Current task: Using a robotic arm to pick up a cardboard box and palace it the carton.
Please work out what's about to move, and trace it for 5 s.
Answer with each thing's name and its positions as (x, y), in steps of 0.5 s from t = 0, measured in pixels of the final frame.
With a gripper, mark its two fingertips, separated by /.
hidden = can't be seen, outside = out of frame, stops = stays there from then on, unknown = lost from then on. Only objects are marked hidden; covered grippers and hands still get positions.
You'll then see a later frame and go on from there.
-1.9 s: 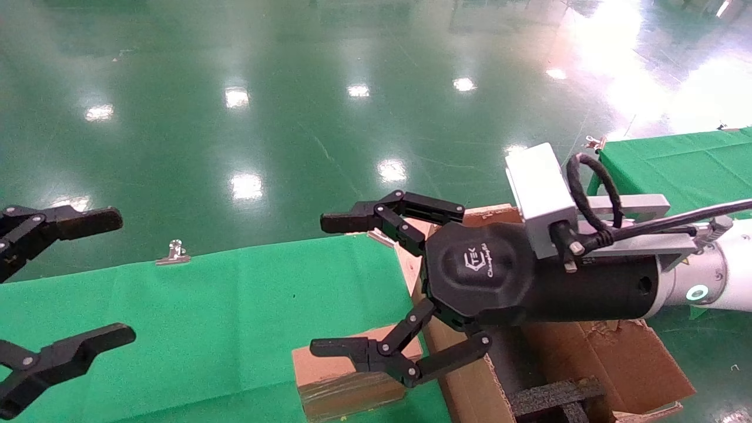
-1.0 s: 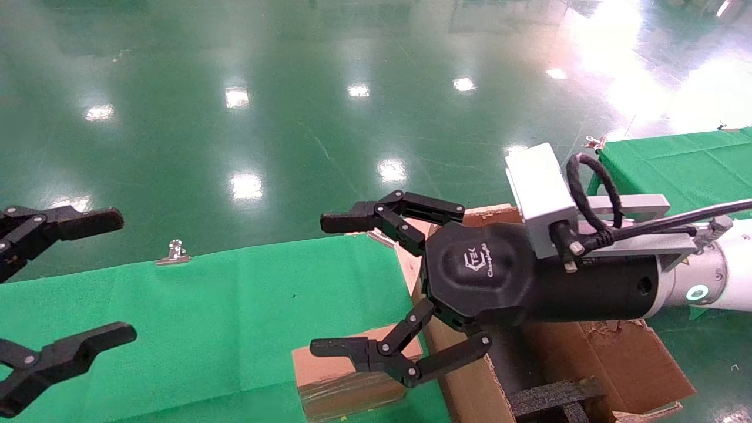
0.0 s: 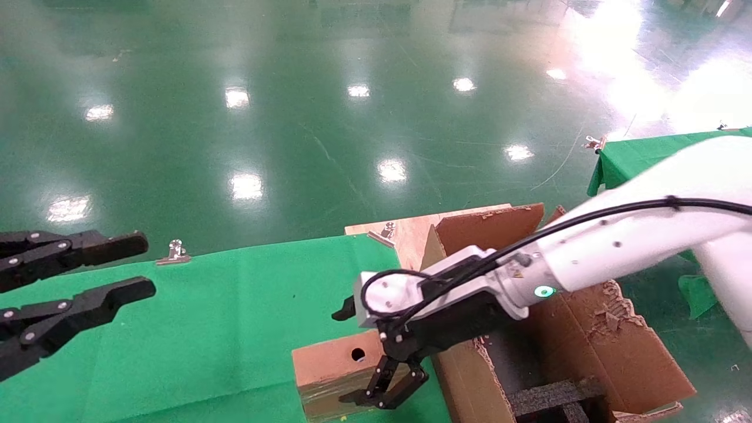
small brown cardboard box: (358, 372) (358, 372) (358, 369) (357, 365) (356, 362) (336, 277) (327, 216) (438, 208) (566, 243) (584, 248) (598, 257)
robot's left gripper: (48, 316)/(41, 259) (53, 294)/(51, 277) (53, 288)/(52, 282) (52, 298)/(49, 273) (43, 325)/(35, 254) (27, 348)/(18, 242) (22, 354)/(13, 240) stops
robot's right gripper: (343, 393)/(337, 326) (372, 388)/(356, 331) (375, 389)/(357, 333) (371, 386)/(356, 338) (364, 376)/(356, 350) (348, 310)/(345, 298) (339, 223)/(336, 211) (435, 202)/(433, 191) (575, 227)/(574, 218) (602, 243)/(602, 235) (600, 239)/(604, 234)

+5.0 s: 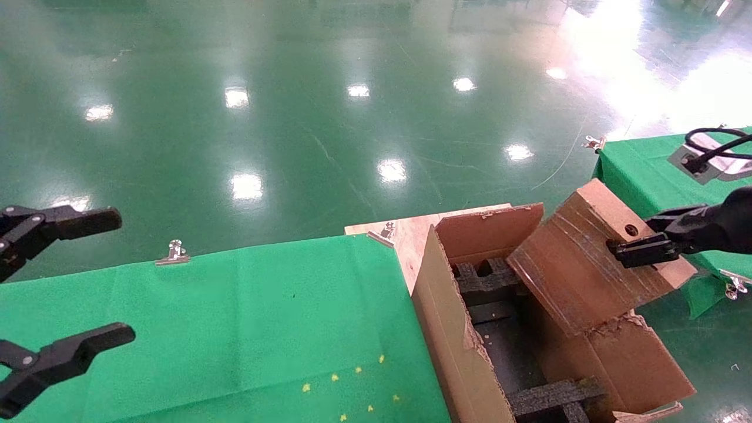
small brown cardboard box: (598, 257) (602, 274) (606, 290) (603, 301) (588, 305) (578, 315) (568, 323) (560, 330) (558, 333) (558, 334) (547, 337)
robot's right gripper: (600, 239)/(604, 234) (607, 241)/(612, 238) (614, 270)/(620, 268) (609, 285)/(615, 283) (592, 291)/(598, 290) (580, 304)/(585, 302) (568, 314)/(573, 312) (556, 327)/(561, 325) (550, 332)/(555, 330) (550, 330)/(560, 327) (547, 306)/(570, 298)

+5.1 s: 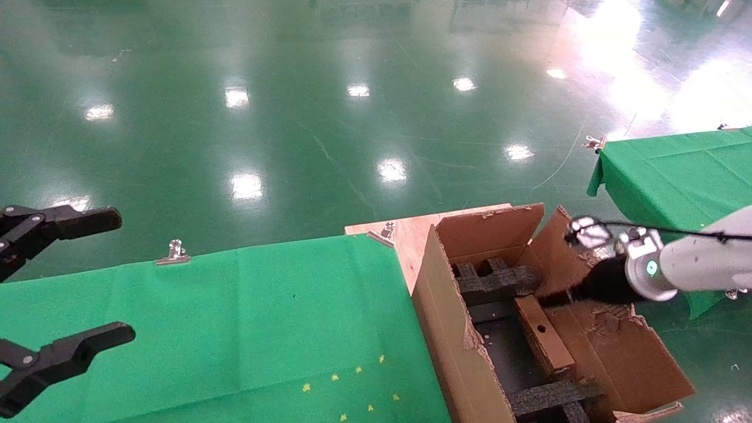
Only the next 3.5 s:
robot's right gripper: (544, 294)/(570, 285) (478, 231)/(509, 215) (440, 224)/(469, 204) (400, 236)/(426, 207) (350, 259)/(372, 215) (318, 289)/(334, 222) (317, 323)/(325, 231) (326, 337)/(331, 235)

